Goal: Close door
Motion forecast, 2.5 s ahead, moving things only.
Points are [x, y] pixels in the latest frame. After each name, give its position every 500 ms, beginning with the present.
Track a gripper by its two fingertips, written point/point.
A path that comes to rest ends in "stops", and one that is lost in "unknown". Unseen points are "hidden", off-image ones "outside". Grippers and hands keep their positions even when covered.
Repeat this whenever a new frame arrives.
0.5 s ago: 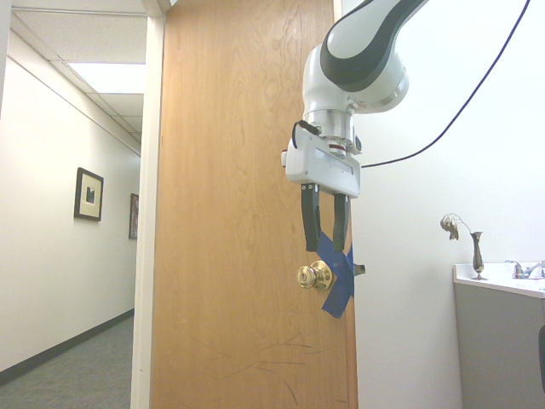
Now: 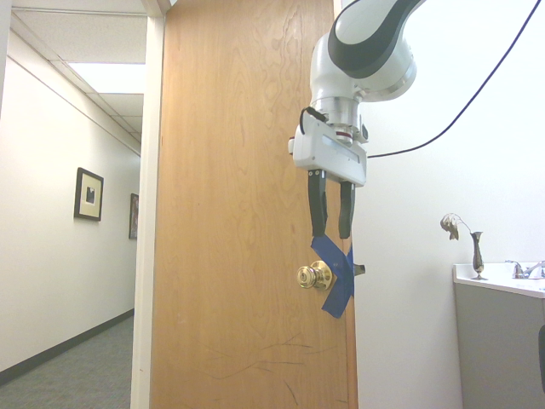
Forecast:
wooden door with brass knobs: [254, 210] [254, 210] [254, 210] [254, 210] [249, 210] [118, 209]
robot gripper: [319, 236]/[345, 238] [364, 201]/[389, 207] [383, 214]/[410, 219] [367, 227]/[398, 233] [333, 229]/[363, 239] [150, 224]/[204, 238]

